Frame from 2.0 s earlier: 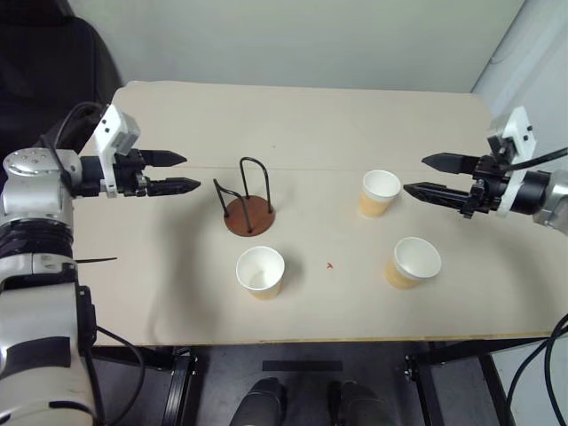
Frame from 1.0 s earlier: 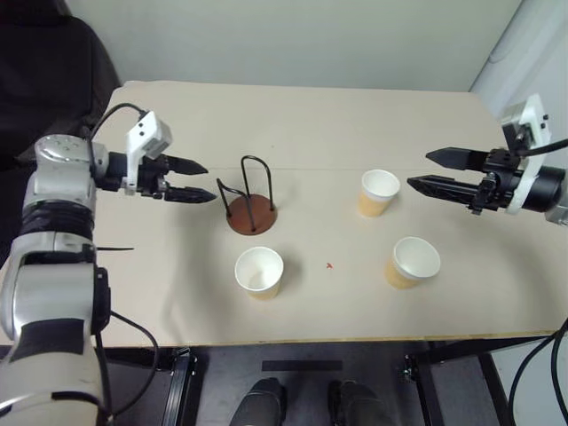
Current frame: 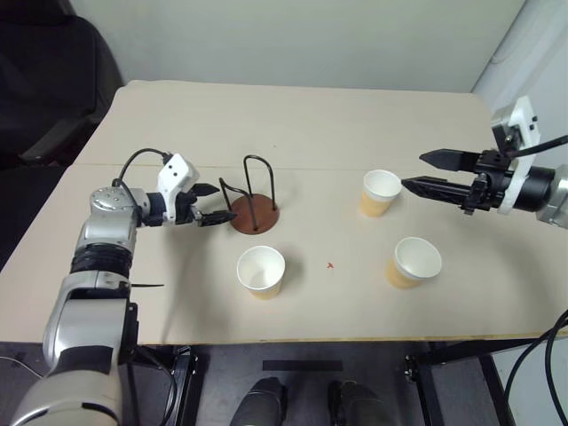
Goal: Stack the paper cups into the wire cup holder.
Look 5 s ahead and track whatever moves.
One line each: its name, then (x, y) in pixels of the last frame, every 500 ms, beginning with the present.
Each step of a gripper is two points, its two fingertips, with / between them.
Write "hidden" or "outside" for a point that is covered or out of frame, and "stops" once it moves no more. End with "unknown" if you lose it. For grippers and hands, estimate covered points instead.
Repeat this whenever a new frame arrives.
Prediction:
wire cup holder with wooden base: (250, 201) (252, 201) (260, 200) (261, 195) (269, 198) (278, 201) (274, 197) (274, 197) (272, 195) (272, 192) (288, 179)
left gripper: (220, 189)/(237, 215) (237, 179)/(253, 199) (265, 184)/(268, 190) (278, 165)/(282, 170) (285, 167)/(291, 180) (291, 168)/(299, 191) (277, 180)/(284, 208) (260, 183)/(276, 209) (264, 190)/(280, 207) (270, 192)/(273, 195) (285, 180)/(289, 183)
right gripper: (419, 157)/(400, 181) (422, 155)/(402, 180) (423, 160)/(404, 184) (427, 162)/(407, 187) (430, 161)/(409, 187) (433, 161)/(412, 186) (418, 177)/(401, 206) (413, 179)/(396, 209) stops

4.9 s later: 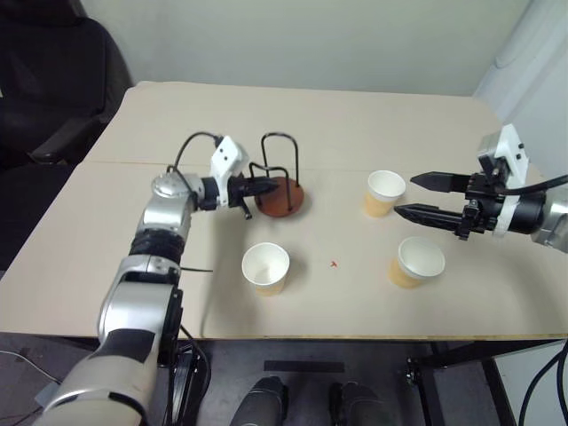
wire cup holder with wooden base: (279, 181) (327, 171) (342, 195) (348, 219) (341, 239) (341, 249) stops
left gripper: (276, 182)/(280, 185) (323, 170)/(327, 174) (338, 193)/(341, 197) (346, 214)/(348, 219) (343, 231)/(345, 236) (343, 227)/(338, 255) (334, 219)/(329, 253) (320, 209)/(317, 243) (305, 199)/(304, 233) (286, 167)/(289, 201) (274, 149)/(280, 186)
right gripper: (410, 179)/(394, 209) (413, 184)/(396, 215) (454, 188)/(434, 219) (481, 190)/(458, 222) (482, 189)/(459, 221) (480, 187)/(458, 220) (475, 183)/(454, 216) (468, 179)/(446, 212) (460, 175)/(439, 208) (446, 168)/(425, 201) (421, 168)/(404, 201)

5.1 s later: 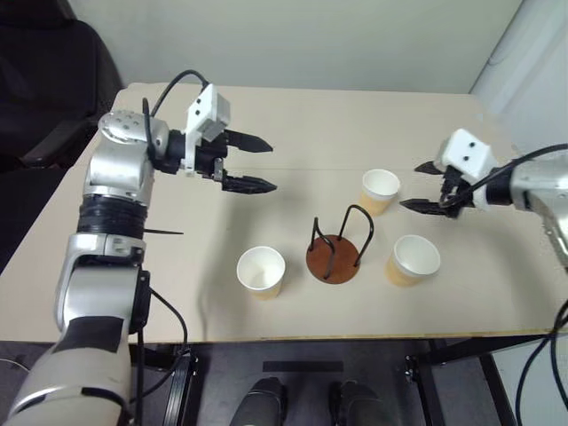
yellow and white paper cup: (379, 192) (379, 192) (381, 189) (386, 183) (390, 173) (381, 178) (374, 187) (365, 202) (363, 206) (359, 209) (346, 228)
left gripper: (273, 150)/(278, 187) (265, 153)/(270, 191) (264, 155)/(268, 192) (267, 158)/(271, 194) (274, 163)/(276, 199) (286, 169)/(286, 206) (290, 173)/(289, 209) stops
right gripper: (414, 170)/(399, 202) (392, 176)/(383, 208) (386, 182)/(379, 209) (390, 183)/(382, 198) (395, 175)/(383, 189) (393, 178)/(376, 196) (388, 188)/(371, 206) (381, 202)/(364, 221) (377, 206)/(362, 224) (367, 209)/(358, 227) (352, 163)/(343, 194)

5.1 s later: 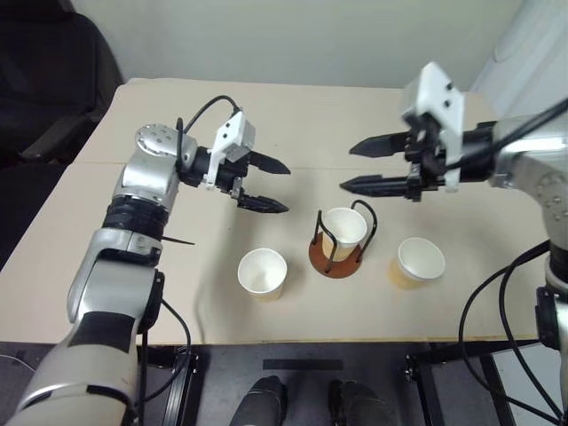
yellow and white paper cup: (414, 262) (414, 262) (414, 262) (416, 251) (420, 222) (421, 194) (379, 162) (364, 190) (356, 206) (349, 218) (344, 226)
left gripper: (291, 173)/(289, 209) (295, 172)/(293, 208) (297, 171)/(295, 208) (297, 170)/(295, 208) (297, 170)/(295, 207) (296, 170)/(294, 207) (288, 171)/(285, 208) (293, 178)/(286, 217) (295, 178)/(288, 217) (289, 184)/(281, 222) (281, 195)/(272, 233)
right gripper: (349, 152)/(339, 185) (403, 219)/(395, 249) (413, 254)/(410, 286) (417, 249)/(413, 276) (422, 224)/(414, 244) (424, 199)/(413, 211) (384, 166)/(371, 183) (369, 193)/(359, 210) (358, 208)/(352, 225) (354, 168)/(345, 193) (367, 123)/(351, 159)

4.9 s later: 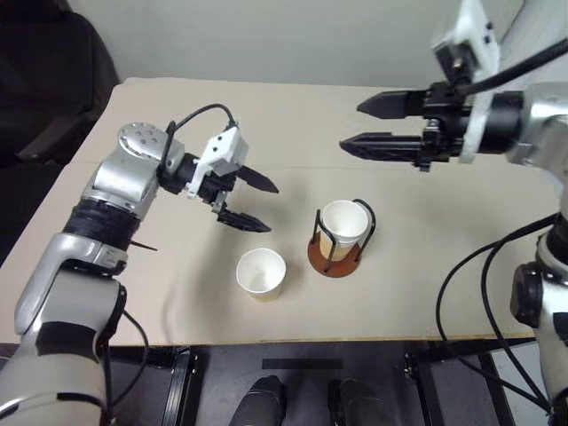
yellow and white paper cup: (262, 273) (262, 273) (262, 273) (262, 273) (264, 269) (266, 241) (290, 195) (311, 167) (329, 165) (342, 172) (345, 183)
left gripper: (280, 192)/(272, 230) (285, 209)/(273, 245) (290, 220)/(275, 256) (292, 226)/(275, 262) (279, 245)/(279, 253) (278, 217)/(278, 225) (299, 166)/(300, 175) (319, 135)/(321, 145) (338, 132)/(341, 142) (352, 140)/(354, 150) (355, 151)/(358, 162)
right gripper: (356, 108)/(339, 144) (412, 184)/(397, 220) (429, 188)/(413, 225) (429, 185)/(412, 223) (430, 184)/(413, 222) (432, 187)/(416, 224) (428, 197)/(414, 232) (433, 200)/(419, 234) (447, 195)/(431, 230) (450, 198)/(433, 233) (452, 200)/(434, 235)

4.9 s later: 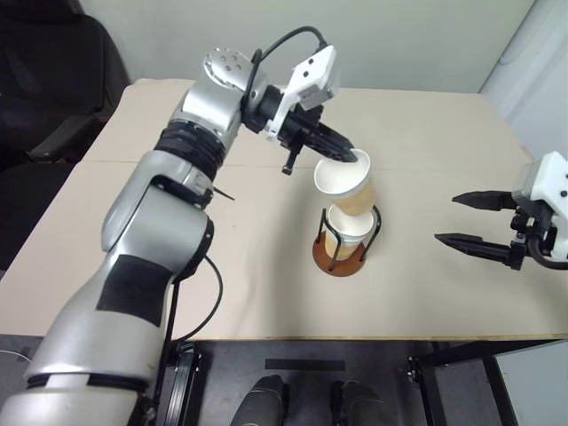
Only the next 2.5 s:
yellow and white paper cup: (345, 182) (345, 189) (341, 200) (351, 220) (342, 219) (342, 219)
left gripper: (355, 149)/(358, 161) (356, 157)/(358, 168) (352, 169)/(353, 179) (367, 151)/(358, 189) (249, 91)/(270, 121) (115, 115)/(154, 131)
right gripper: (452, 200)/(434, 235) (452, 200)/(434, 235) (451, 202)/(433, 237) (451, 202)/(433, 237) (449, 187)/(425, 209) (509, 166)/(475, 175)

